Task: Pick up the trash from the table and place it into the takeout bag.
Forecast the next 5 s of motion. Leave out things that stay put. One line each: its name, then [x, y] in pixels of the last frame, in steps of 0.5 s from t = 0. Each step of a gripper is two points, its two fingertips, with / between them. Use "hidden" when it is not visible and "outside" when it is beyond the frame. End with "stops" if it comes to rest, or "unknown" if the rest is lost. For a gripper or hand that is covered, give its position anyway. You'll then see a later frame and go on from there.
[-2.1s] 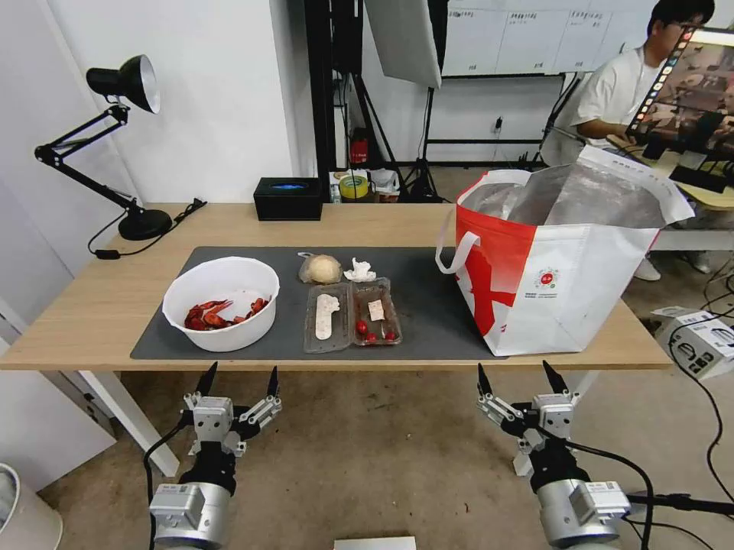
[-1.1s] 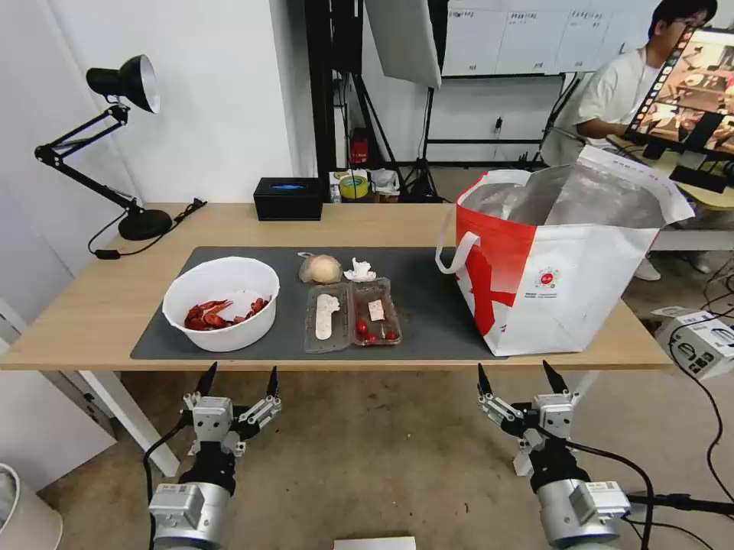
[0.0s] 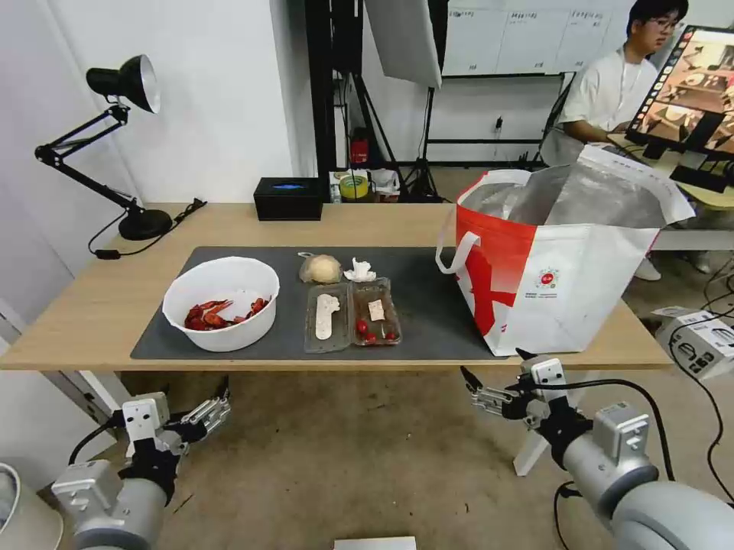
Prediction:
robot's left gripper: [166, 389]/[227, 377] [173, 387]/[233, 375] [218, 389]/[264, 368] [240, 390]/[276, 362] [263, 388]/[286, 351] [272, 386]/[288, 346] [277, 381]/[288, 340] [276, 379]/[285, 337] [280, 371]/[291, 331] [301, 364]/[316, 327] [322, 366]/[338, 329]
robot's right gripper: [519, 353]/[463, 370] [517, 351]/[462, 368] [513, 352]/[459, 369] [512, 354]/[457, 370] [510, 356]/[455, 372] [508, 357]/[454, 374] [506, 359]/[452, 376] [491, 363]/[439, 381] [493, 363]/[441, 381] [499, 365]/[447, 383] [501, 366]/[449, 384]

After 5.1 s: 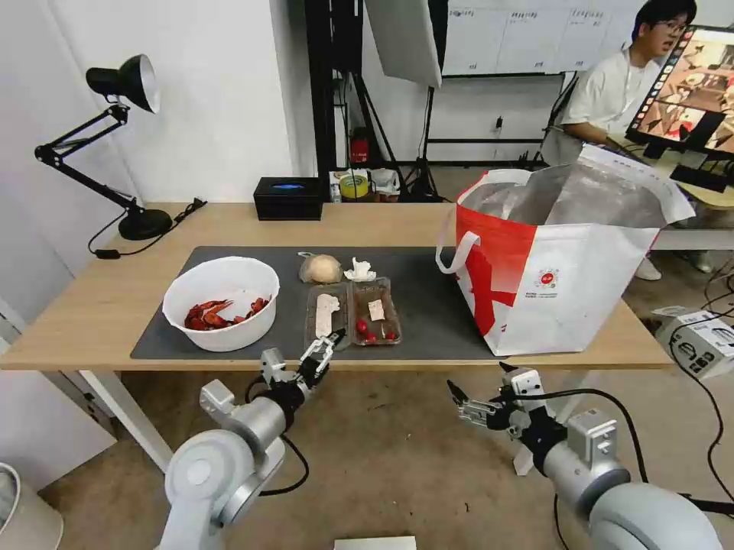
robot's left gripper: [327, 366]/[344, 330] [336, 362]/[352, 327] [341, 358]/[357, 322] [346, 354]/[362, 318] [343, 353]/[358, 317] [342, 353]/[357, 316] [337, 347]/[350, 310] [328, 339]/[341, 302] [328, 332]/[340, 295] [320, 320]/[333, 283] [320, 316]/[333, 279]

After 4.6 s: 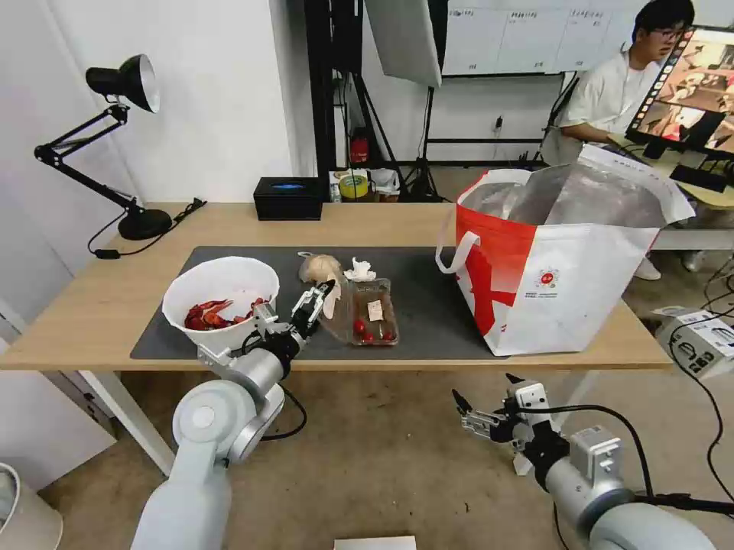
clear plastic clamshell box: [357, 305] [359, 305] [363, 305] [371, 307] stops
robot's left gripper: [321, 318]/[333, 281] [320, 315]/[333, 278] [330, 314]/[344, 278] [357, 313]/[375, 278] [361, 300]/[387, 272] [355, 282]/[380, 285] [375, 302]/[377, 304] [378, 305]/[378, 305] [372, 312]/[372, 312] [371, 313]/[371, 314] [365, 313]/[365, 313]
robot's right gripper: [509, 378]/[455, 394] [509, 379]/[455, 394] [510, 379]/[456, 394] [521, 383]/[465, 396] [528, 387]/[470, 398] [524, 385]/[467, 395] [512, 378]/[459, 382] [503, 352]/[458, 347] [486, 314]/[453, 298] [450, 306]/[424, 285] [420, 298]/[393, 277]

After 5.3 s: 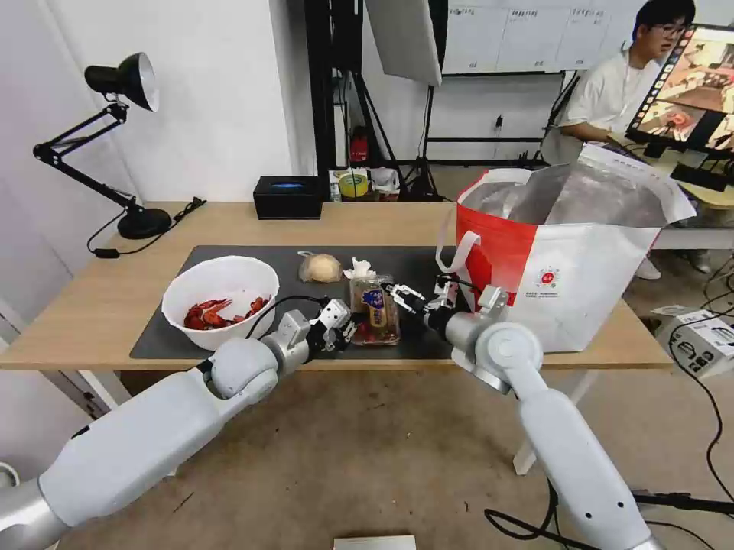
clear plastic clamshell box: [374, 311] [374, 311] [371, 311] [369, 311] [367, 311] [366, 311] [371, 295] [387, 265] [441, 207] [523, 163] [577, 148]
robot's left gripper: [367, 315]/[367, 315] [367, 316]/[367, 316] [367, 316]/[367, 316] [367, 314]/[367, 315] [363, 313]/[363, 313] [358, 317]/[358, 317] [330, 322]/[330, 322] [308, 323]/[326, 338] [282, 320]/[321, 348] [276, 325]/[318, 352] [274, 325]/[317, 352]
robot's right gripper: [410, 307]/[382, 286] [396, 312]/[367, 292] [388, 305]/[358, 285] [380, 308]/[353, 290] [375, 305]/[365, 299] [375, 300]/[375, 300] [377, 283]/[377, 283] [391, 244]/[391, 244] [457, 171]/[457, 170] [549, 128]/[549, 127] [600, 129]/[600, 129]

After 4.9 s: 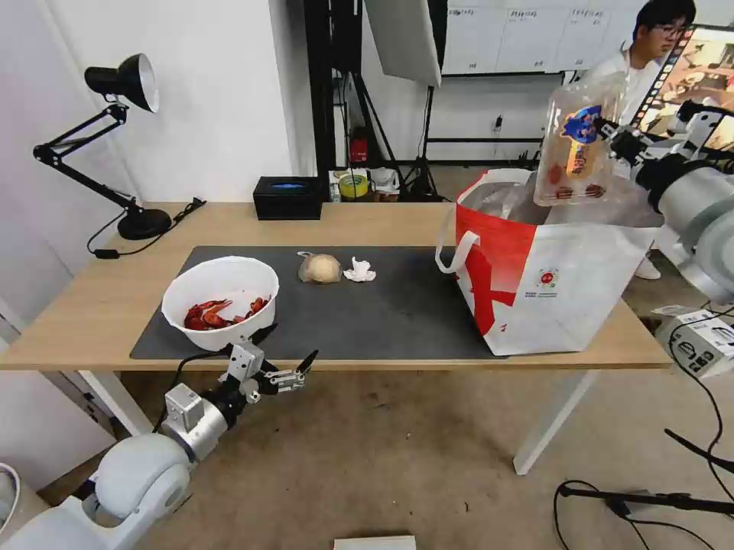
clear plastic clamshell box: [578, 141] [570, 171] [560, 183] hidden hidden hidden hidden hidden hidden hidden hidden
robot's left gripper: [274, 326]/[317, 353] [283, 325]/[325, 353] [292, 329]/[333, 358] [291, 331]/[332, 360] [287, 328]/[328, 356] [277, 326]/[320, 352] [263, 330]/[308, 354] [255, 348]/[301, 369] [246, 357]/[293, 375] [245, 361]/[292, 378] [246, 364]/[293, 382]
robot's right gripper: [600, 124]/[600, 124] [587, 153]/[587, 153] [573, 170]/[573, 170] [567, 191]/[557, 187] [573, 186]/[541, 173] [517, 178]/[471, 185] [480, 268]/[435, 287] [492, 314]/[444, 331] [488, 339]/[441, 353] [484, 350]/[437, 364] [478, 361]/[431, 374]

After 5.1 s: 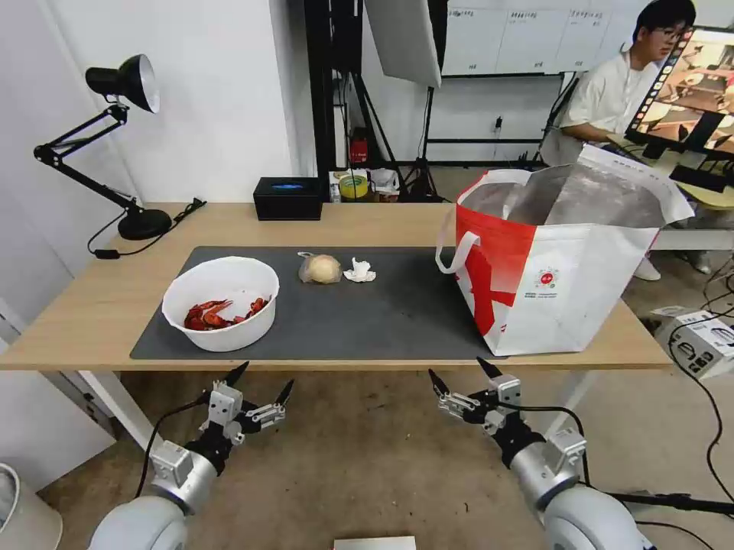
crumpled white tissue: [360, 272] [360, 272] [360, 272] [360, 272] [360, 272] [360, 272] [360, 272] [360, 272] [362, 268] [366, 258] [370, 249]
robot's left gripper: [246, 364]/[293, 382] [242, 366]/[288, 384] [243, 364]/[289, 381] [234, 365]/[281, 382] [231, 363]/[278, 380] [229, 368]/[277, 384] [231, 371]/[279, 386] [234, 371]/[282, 388] stops
robot's right gripper: [477, 361]/[431, 374] [475, 357]/[429, 369] [456, 313]/[412, 326] [411, 269]/[369, 281] [397, 258]/[358, 265] [387, 261]/[349, 270] [375, 261]/[338, 272] [380, 264]/[343, 276] [380, 266]/[347, 277] [370, 273]/[357, 277] [367, 259]/[367, 259]

